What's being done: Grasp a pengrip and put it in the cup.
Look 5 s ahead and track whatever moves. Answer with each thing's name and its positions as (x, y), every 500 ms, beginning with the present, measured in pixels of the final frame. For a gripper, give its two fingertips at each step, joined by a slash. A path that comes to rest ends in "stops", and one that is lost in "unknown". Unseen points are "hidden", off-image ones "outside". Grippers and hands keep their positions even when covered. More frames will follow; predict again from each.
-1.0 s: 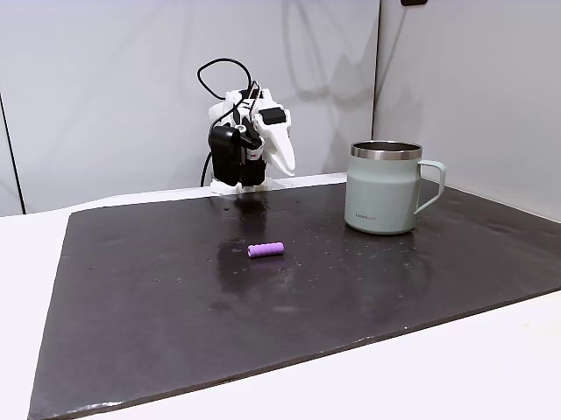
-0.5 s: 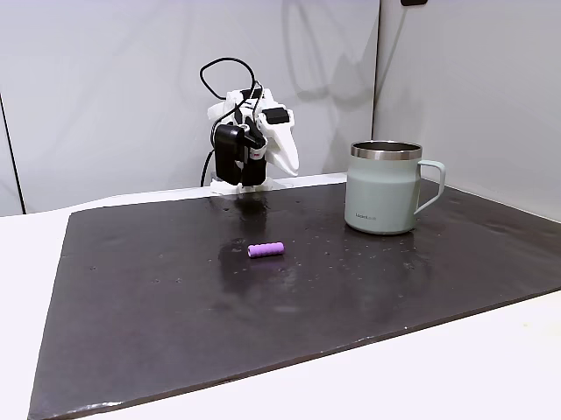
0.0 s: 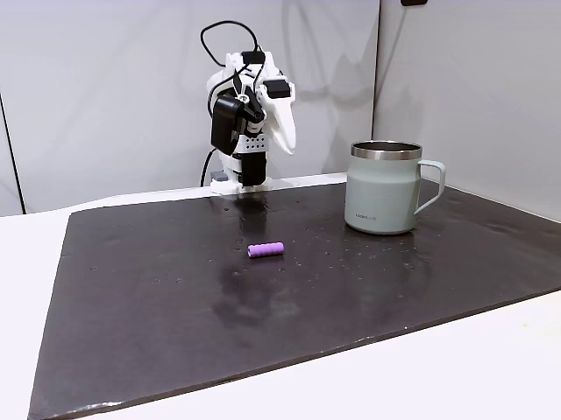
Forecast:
purple pen grip: (266, 250) (266, 250) (266, 250) (266, 250) (266, 250) (265, 243) (264, 208) (263, 121) (303, 111) (352, 123) (392, 133)
white robot gripper: (293, 148)/(291, 154) (286, 108)/(280, 124) (271, 147)/(268, 154) (264, 200)/(262, 196) (263, 245)/(261, 234) (262, 253)/(261, 243) (258, 214)/(257, 208) (258, 123)/(257, 121) (303, 101)/(295, 105) (360, 99)/(342, 108) (406, 97)/(380, 110)

